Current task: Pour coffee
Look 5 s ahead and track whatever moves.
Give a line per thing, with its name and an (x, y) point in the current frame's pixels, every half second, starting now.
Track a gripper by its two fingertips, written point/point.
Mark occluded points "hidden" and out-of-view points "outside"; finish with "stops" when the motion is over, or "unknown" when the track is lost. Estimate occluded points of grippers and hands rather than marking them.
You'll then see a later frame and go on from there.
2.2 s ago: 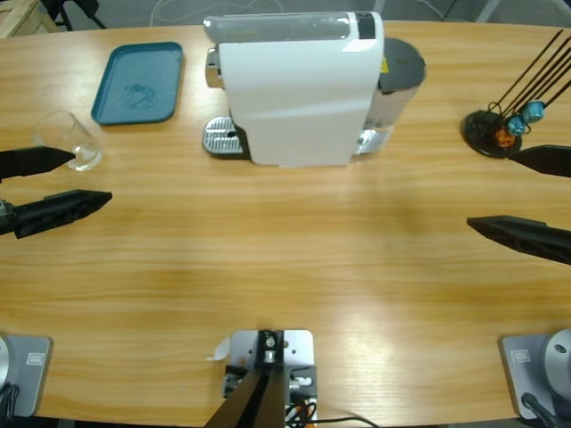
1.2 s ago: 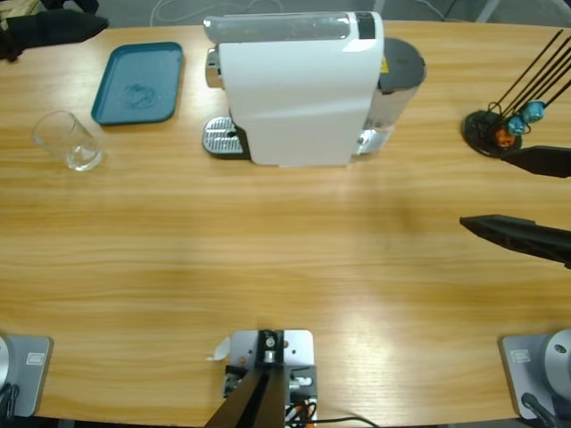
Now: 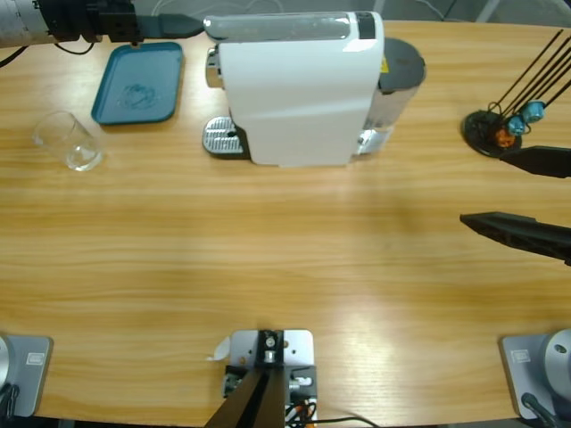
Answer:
silver coffee machine lever: (277, 27) (278, 26) (305, 18) (344, 7) stops
robot's left gripper: (179, 4)/outside (187, 4)/(187, 4) outside outside outside/(32, 94) (7, 132)/(45, 163) (5, 144)/(48, 179) outside/(27, 172) stops
robot's right gripper: (494, 220)/(526, 164) (495, 219)/(526, 165) (496, 215)/(528, 163) (496, 215)/(526, 166) (483, 190)/(532, 143) (539, 128)/outside (534, 98)/outside (532, 105)/outside (530, 109)/outside (531, 114)/outside (529, 120)/(565, 127)

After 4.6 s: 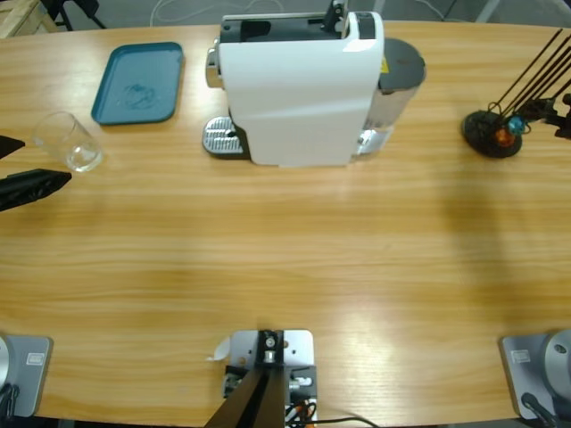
blue coffee capsule: (533, 111) hidden hidden hidden (549, 93) hidden (399, 101) (271, 78) (229, 16) (247, 3) (250, 8)
robot's right gripper: (531, 114)/outside (529, 120)/(565, 126) (544, 120)/(547, 121) (549, 115)/(552, 116) (569, 97)/outside outside (426, 162)/(427, 154) (269, 79)/(268, 71) outside outside (269, 15)/(269, 9)

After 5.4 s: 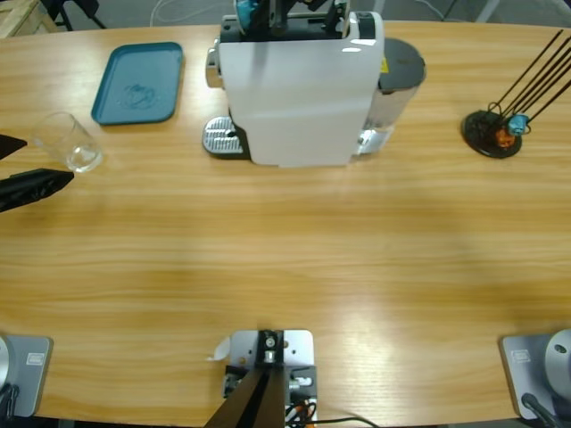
silver coffee machine lever: (346, 7) (346, 7) (346, 7) (346, 7) (345, 7) (340, 7) (327, 5) (309, 6) (283, 13) (279, 20) (277, 27)
robot's right gripper: (266, 22)/(266, 2) (267, 38)/outside (220, 17)/(220, 17) outside outside outside outside outside (255, 2)/(255, 2) (247, 15)/(247, 15) (242, 35)/(242, 35)

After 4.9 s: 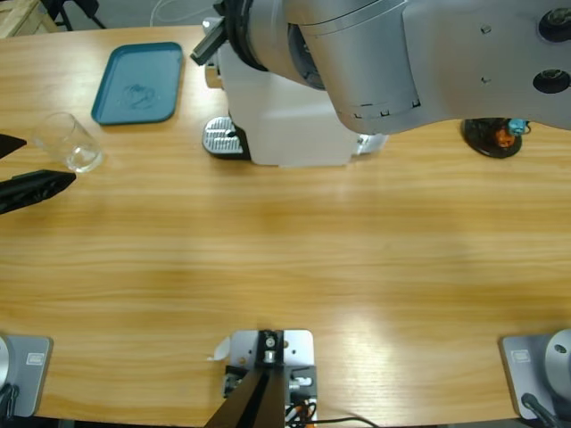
clear glass cup: (68, 141) (68, 141) (68, 141) (68, 141) (69, 141) (70, 142) (99, 135) (135, 127) (175, 115) (203, 113) (211, 115)
robot's left gripper: outside/(33, 174) outside/(39, 170) outside/(46, 116) outside/(43, 132) (15, 131)/(70, 124) (40, 133)/(77, 127) (42, 135)/(72, 130) (108, 115)/(132, 124) (152, 86)/(175, 105) (186, 89)/(207, 108) (188, 81)/(223, 113)
robot's right gripper: (242, 35)/(242, 35) (267, 93)/(311, 35) (495, 192)/(541, 112) (528, 227)/(569, 152) (527, 237)/(565, 162) (523, 236)/(561, 161) (523, 237)/(560, 162) (523, 238)/(560, 162) (522, 238)/(560, 162) (509, 241)/(546, 167) (508, 241)/(545, 167)

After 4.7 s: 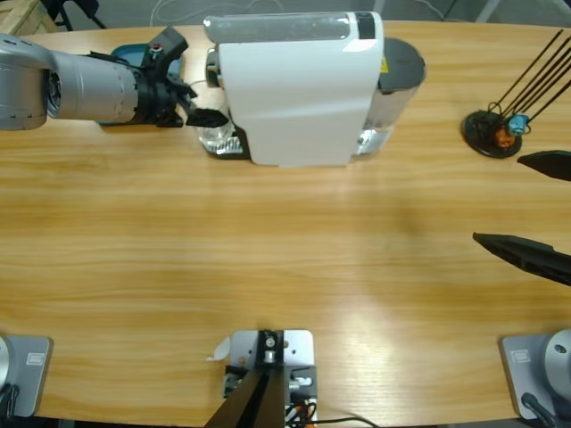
robot's left gripper: (190, 89)/(212, 109) (190, 80)/(225, 113) (148, 97)/(185, 132) outside/(31, 162) outside/(11, 175) outside/(4, 172) stops
robot's right gripper: (508, 241)/(545, 167) (508, 241)/(545, 167) (507, 241)/(544, 168) (514, 171)/(519, 161) (486, 36)/(486, 36) outside outside outside (378, 7)/(378, 7) outside outside

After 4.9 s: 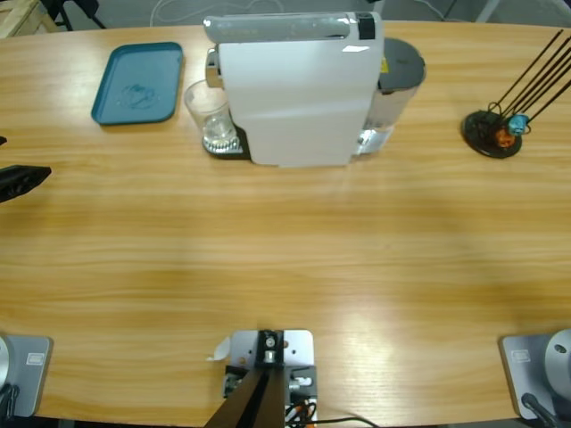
robot's right gripper: outside outside outside (520, 162)/(561, 97) (549, 219)/outside (505, 220)/(543, 155) (494, 220)/(532, 158) (493, 220)/(532, 159) (491, 221)/(530, 160) (484, 224)/(522, 164) (484, 224)/(522, 165)

